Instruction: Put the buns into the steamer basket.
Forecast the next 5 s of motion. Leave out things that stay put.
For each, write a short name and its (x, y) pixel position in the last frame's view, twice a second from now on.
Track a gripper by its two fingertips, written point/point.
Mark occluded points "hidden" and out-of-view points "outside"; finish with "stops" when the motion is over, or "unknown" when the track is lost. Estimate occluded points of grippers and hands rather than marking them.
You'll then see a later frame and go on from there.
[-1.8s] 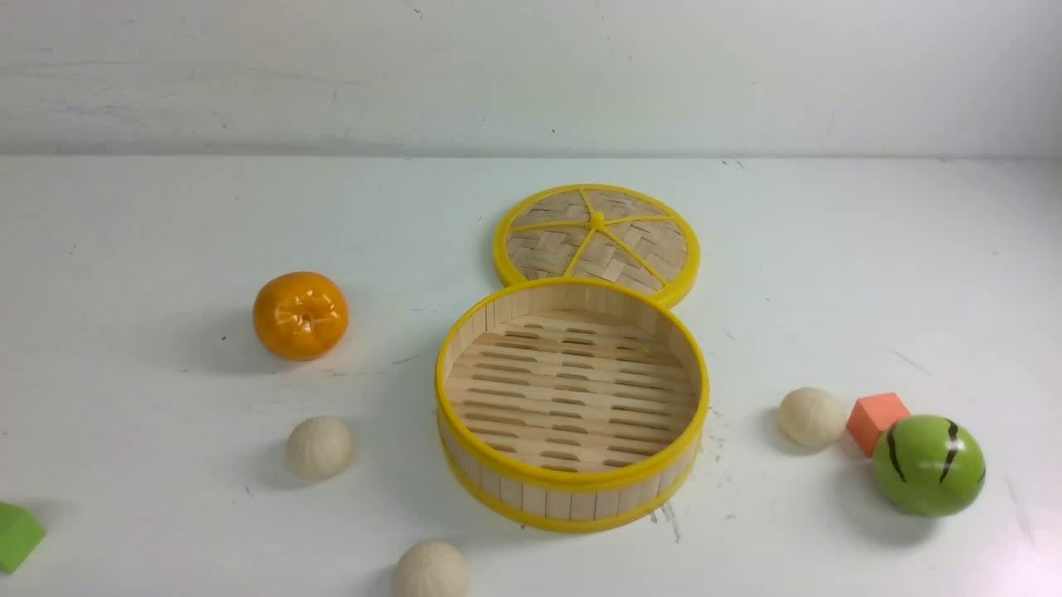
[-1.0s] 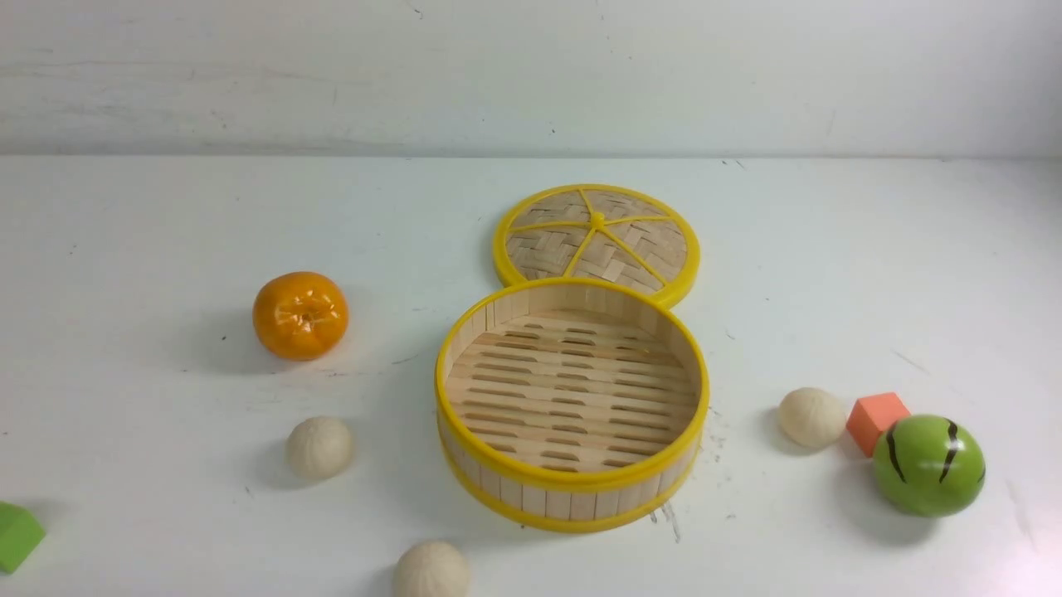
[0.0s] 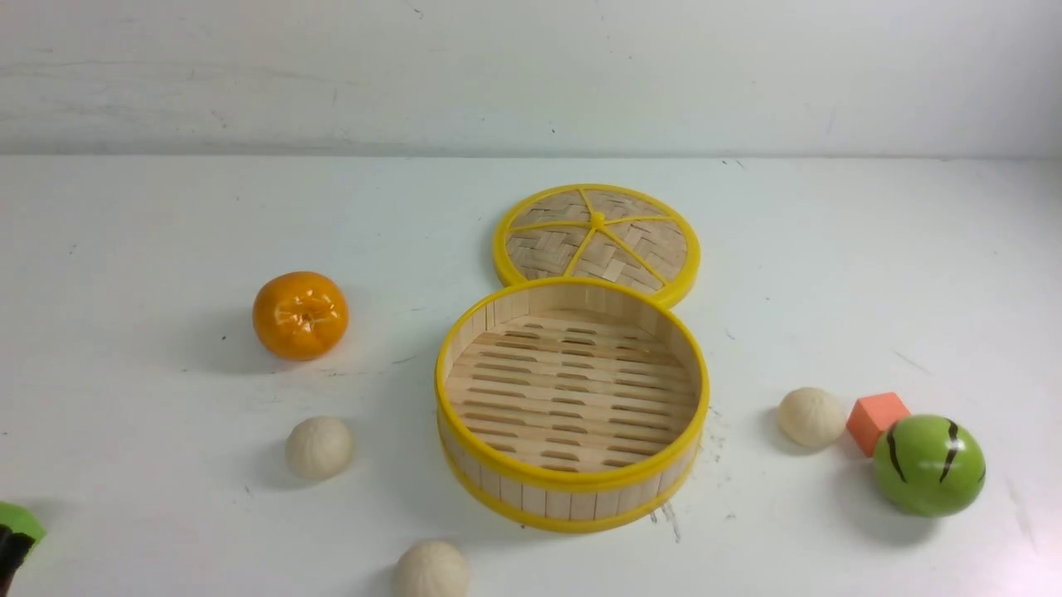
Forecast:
white bun: (320, 448) (320, 448) (320, 448) (355, 423) (441, 360) (510, 321) (513, 374) (514, 395) stops
white bun: (431, 574) (431, 574) (431, 574) (431, 574) (431, 574) (431, 574) (431, 574) (431, 574) (431, 574) (490, 467) (564, 389)
robot's left gripper: outside (30, 392)/(30, 392) (179, 367)/(180, 368) (262, 415)/(341, 422) (338, 409)/(342, 409) (546, 309)/(548, 310) (516, 348)/(586, 365) (432, 273)/(510, 290) (390, 532)/(463, 552) (452, 556)/(454, 556) (608, 361)/(609, 361)

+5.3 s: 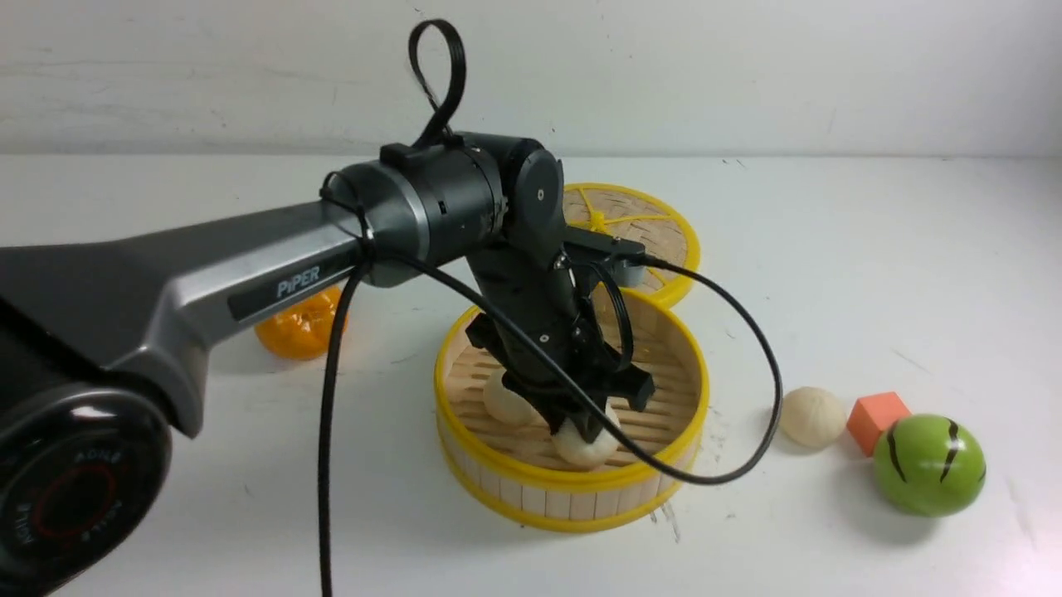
white bun: (811, 416) (811, 416) (811, 416) (811, 416) (811, 416) (811, 416) (799, 372) (709, 318) (595, 343) (589, 355) (589, 355)
robot's left gripper: (595, 422)/(620, 431) (552, 253)/(628, 277) (399, 125)/(399, 125) (189, 513)/(189, 513) (178, 564)/(178, 564) outside outside stops
robot's right gripper: outside outside outside outside (1016, 337)/(1018, 336) (799, 392)/(839, 375) (780, 403)/(806, 392) (664, 274)/(668, 272) (563, 357)/(604, 338) (663, 187)/(689, 177) (943, 253)/(944, 253)

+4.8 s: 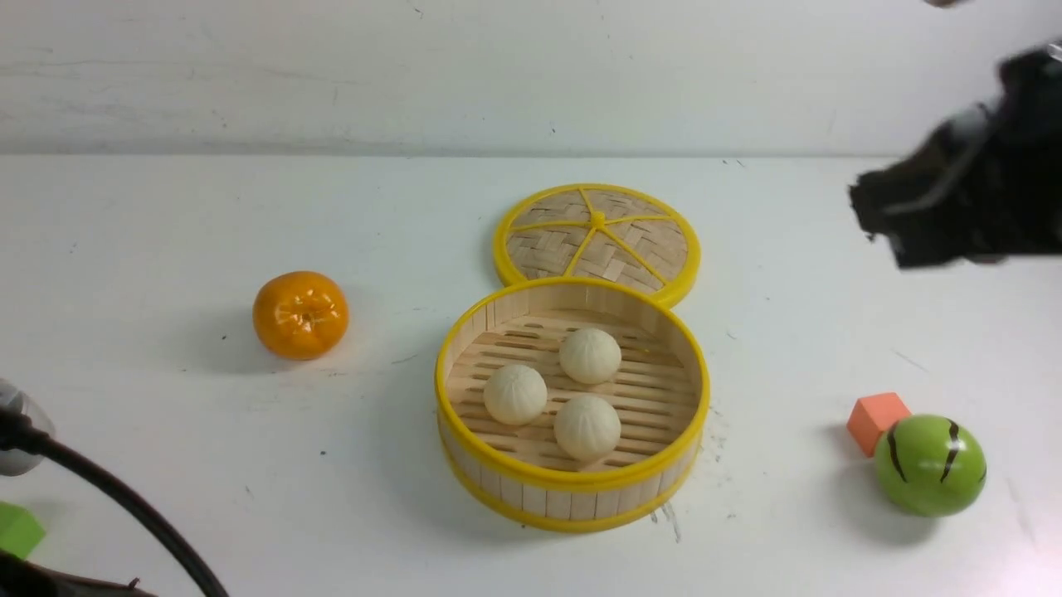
robot's right gripper: (850, 193)/(850, 193) (1032, 354)/(1033, 353) outside outside outside stops

